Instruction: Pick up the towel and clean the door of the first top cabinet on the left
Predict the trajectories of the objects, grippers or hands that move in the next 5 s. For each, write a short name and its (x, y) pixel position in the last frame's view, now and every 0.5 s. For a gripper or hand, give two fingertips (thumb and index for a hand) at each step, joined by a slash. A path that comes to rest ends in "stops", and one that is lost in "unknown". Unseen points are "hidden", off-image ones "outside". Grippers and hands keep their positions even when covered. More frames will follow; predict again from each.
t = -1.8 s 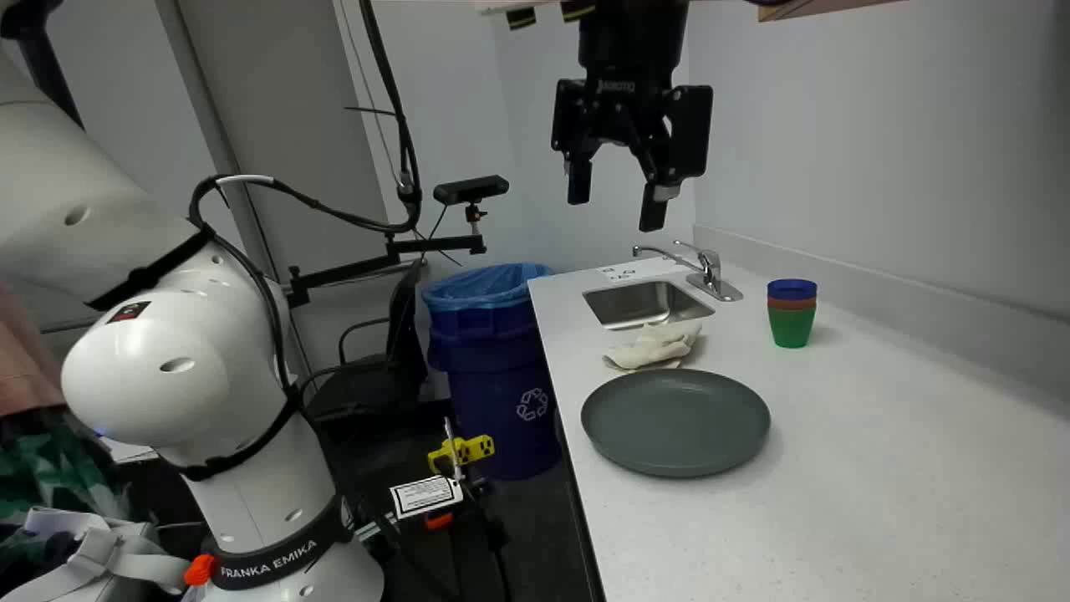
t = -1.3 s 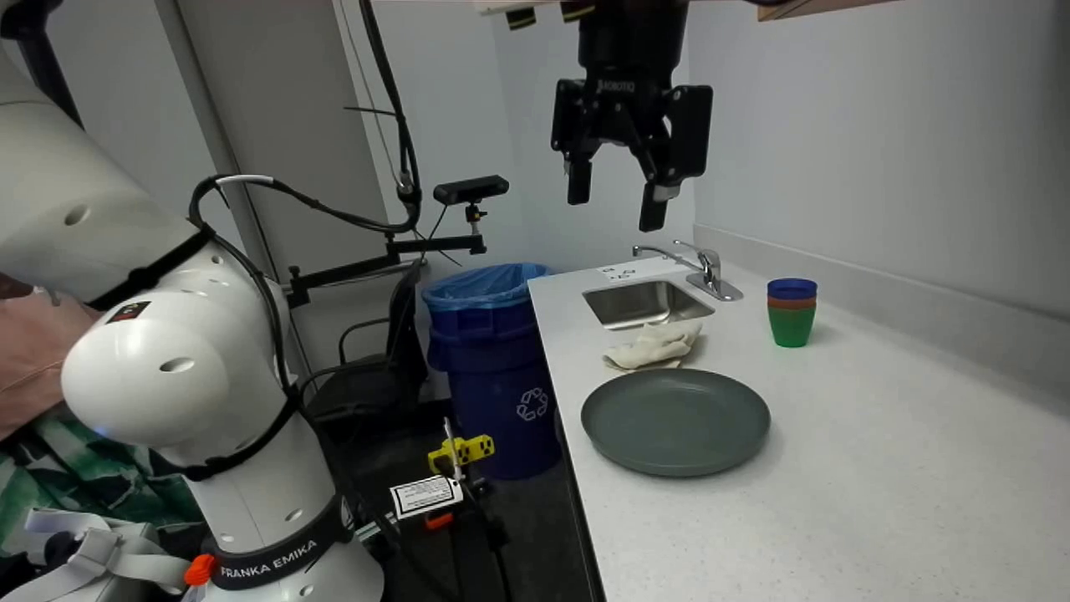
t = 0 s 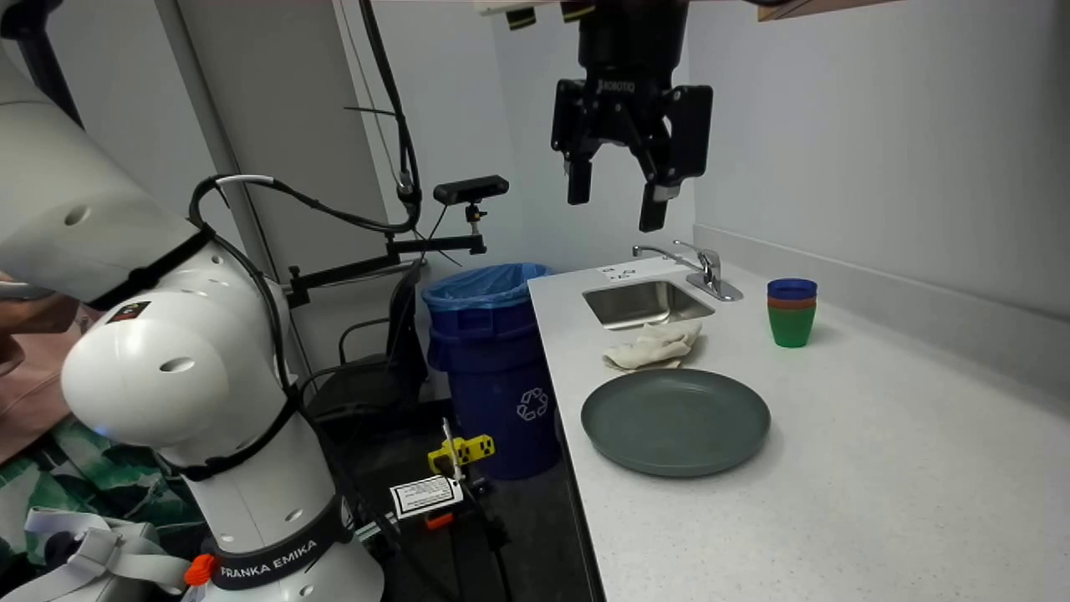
operator's hand: (59, 284)/(74, 304) (69, 289)/(85, 309) (87, 291)/(103, 308) (104, 289)/(117, 304) outside (214, 176)/(229, 171) outside (117, 306)/(134, 318) outside outside outside
gripper: (650, 230)/(583, 206) (650, 230)/(583, 207) (636, 257)/(572, 231) (617, 327)/(556, 297) (637, 354)/(573, 337) (660, 341)/(599, 342) (675, 307)/(620, 318) (675, 309)/(621, 319) (680, 319)/(625, 329) (690, 336)/(641, 347) (680, 331)/(636, 344)

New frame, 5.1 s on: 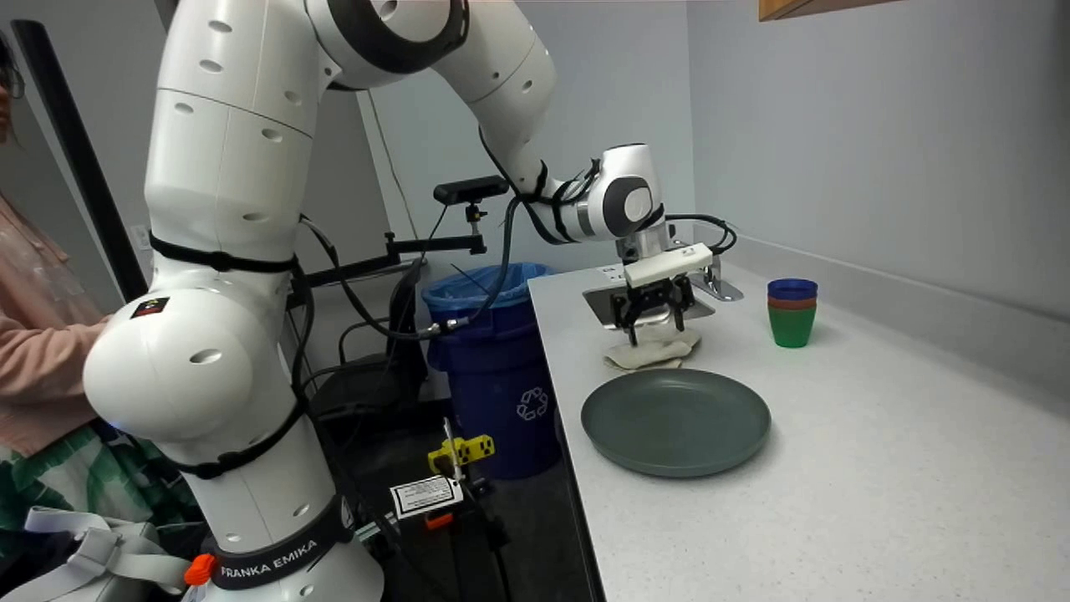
white towel: (655, 348) (657, 349) (661, 350) (668, 349) (674, 338) (654, 305) (652, 271) (651, 272) (683, 254) (700, 205) (707, 170)
operator's hand: outside outside outside outside (100, 256)/(120, 281) (20, 245)/(65, 269) (17, 241)/(60, 264) (79, 242)/(110, 263) (12, 219)/(62, 247) outside outside
gripper: (679, 329)/(636, 343) (679, 340)/(638, 353) (683, 347)/(645, 359) (688, 347)/(671, 353) (685, 331)/(680, 332) (662, 300)/(657, 302) (663, 265)/(657, 268) (661, 268)/(655, 270) (696, 245)/(689, 248) (706, 194)/(698, 197) (705, 163)/(696, 167)

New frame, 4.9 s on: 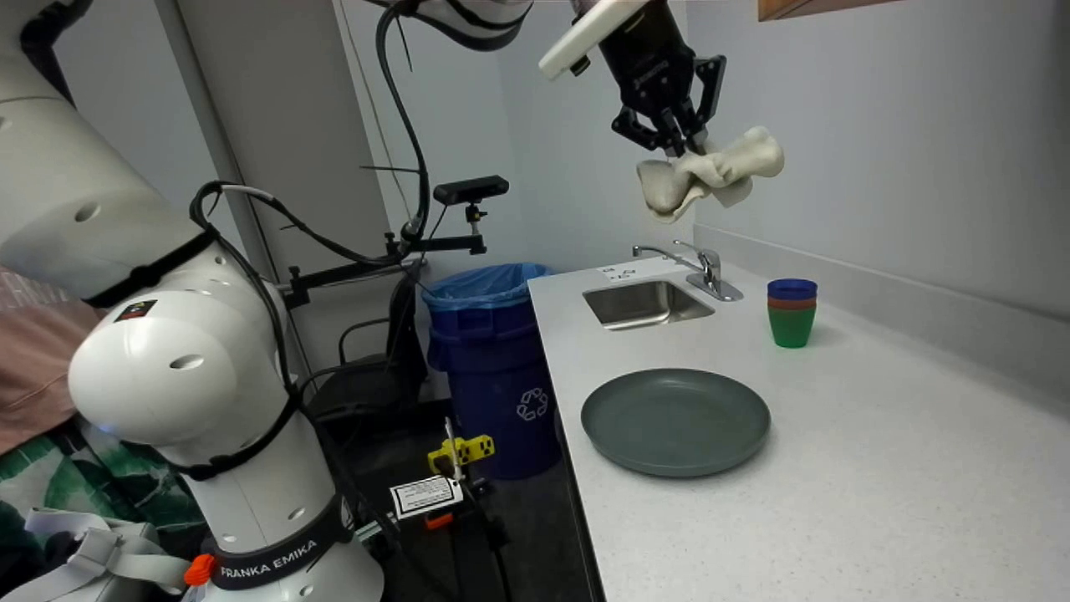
white towel: (706, 174) (716, 145) (726, 116) (737, 81) (744, 17) (743, 4) hidden hidden hidden (787, 8) hidden
gripper: (705, 166)/(697, 169) (704, 151)/(696, 155) (704, 153)/(697, 157) (726, 76)/(718, 82) outside outside outside outside outside outside outside

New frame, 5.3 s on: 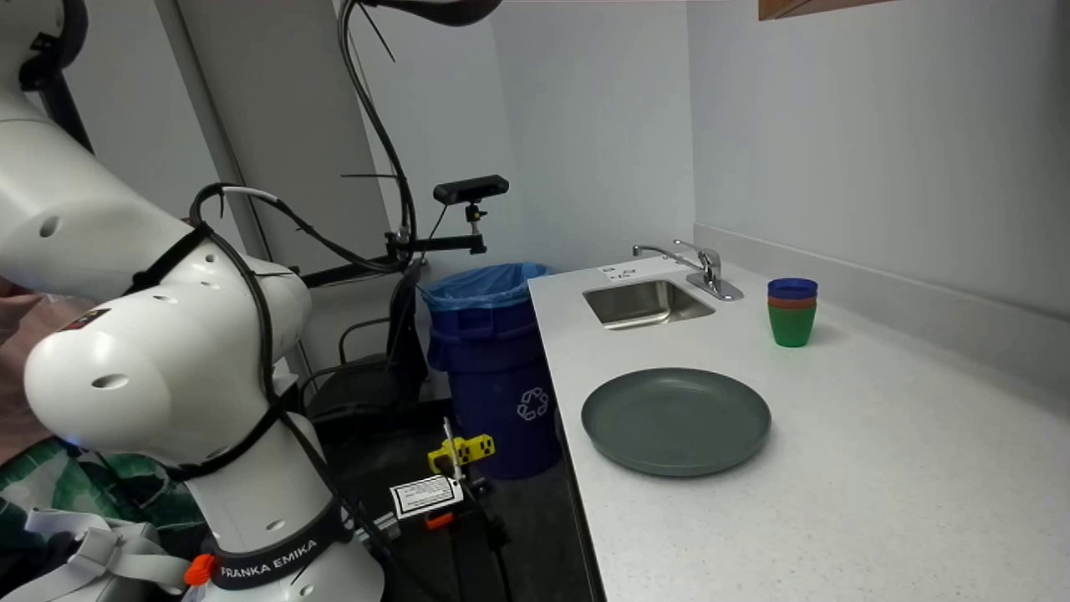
white towel: hidden hidden hidden hidden (950, 5) (860, 7) hidden hidden (893, 10) (908, 91) (930, 201)
operator's hand: outside outside (56, 296)/(86, 307) (51, 319)/(81, 326) (58, 284)/(98, 296) outside outside outside outside outside outside
gripper: outside outside outside outside outside outside outside outside outside (981, 11)/(965, 24) (937, 173)/(923, 178)

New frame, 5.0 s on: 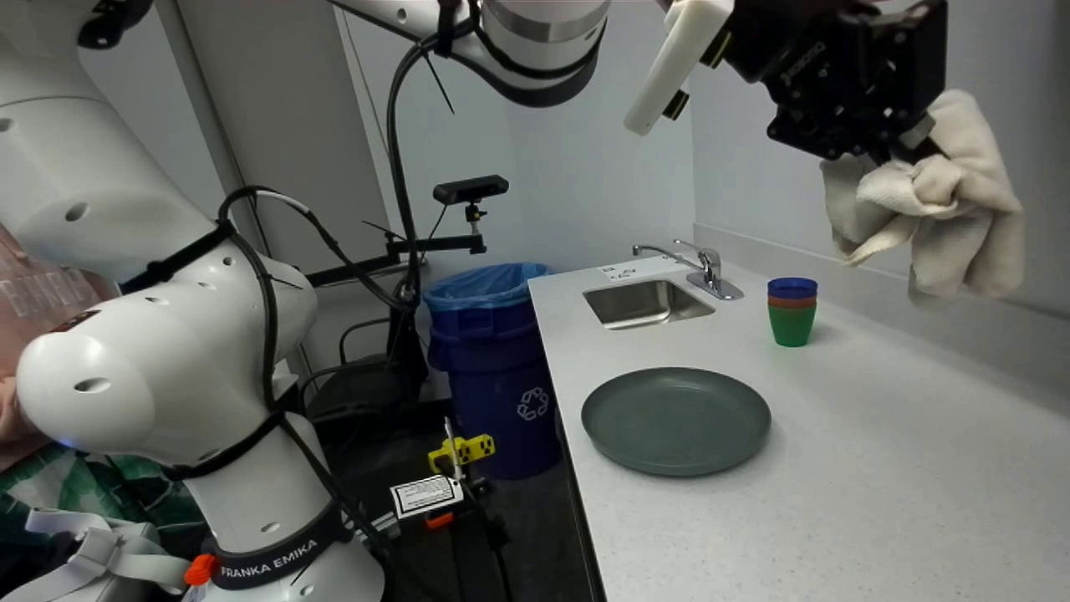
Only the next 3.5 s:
white towel: (930, 201) (910, 297) (871, 368) (843, 442) (814, 516) (802, 545) stops
operator's hand: outside outside outside outside outside (89, 294)/(110, 306) outside (59, 296)/(82, 314)
gripper: (937, 173)/(923, 178) (922, 277)/(909, 277) (877, 351)/(867, 348) (816, 389)/(807, 383) (834, 388)/(785, 359) (807, 260)/(738, 261) (734, 195)/(677, 208) (717, 191)/(662, 206)

